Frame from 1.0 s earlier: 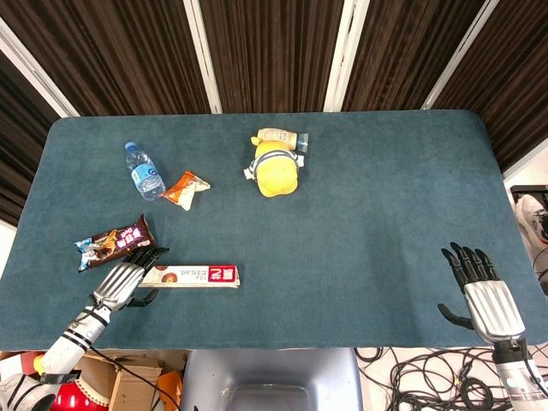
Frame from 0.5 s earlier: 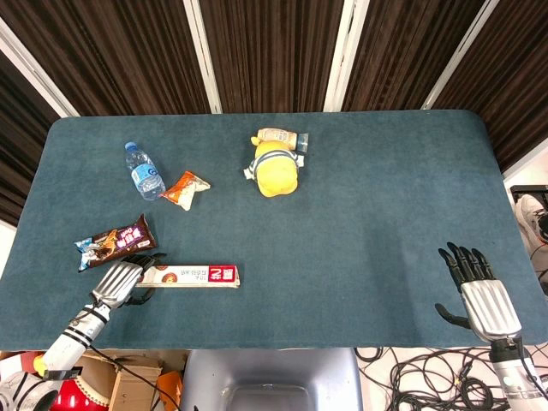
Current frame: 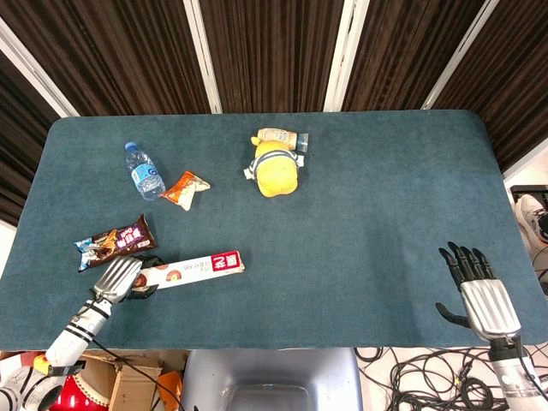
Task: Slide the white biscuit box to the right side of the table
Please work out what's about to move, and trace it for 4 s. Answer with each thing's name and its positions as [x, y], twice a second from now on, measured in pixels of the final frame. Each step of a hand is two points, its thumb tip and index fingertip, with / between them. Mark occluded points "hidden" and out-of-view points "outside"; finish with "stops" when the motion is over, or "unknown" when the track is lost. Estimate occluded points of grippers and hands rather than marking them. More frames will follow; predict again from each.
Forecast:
white biscuit box: [180, 273] [210, 267] [218, 263] [219, 263] [220, 266] [242, 257] [334, 248] [359, 254] [359, 254]
left robot hand: [158, 286]/[163, 261] [186, 278]/[194, 253] [194, 274]/[202, 248] [196, 274]/[204, 249] [197, 276]/[205, 252] [187, 283]/[191, 227] [119, 277]/[118, 226] [114, 287]/[114, 240] [83, 306]/[79, 258]
right robot hand: [436, 303]/[439, 248] [370, 266]/[359, 212] [282, 272]/[263, 221] [261, 276]/[244, 234] [259, 274]/[250, 242] [283, 266]/[275, 235] [372, 265]/[366, 236] [403, 279]/[396, 229] [469, 299]/[479, 244]

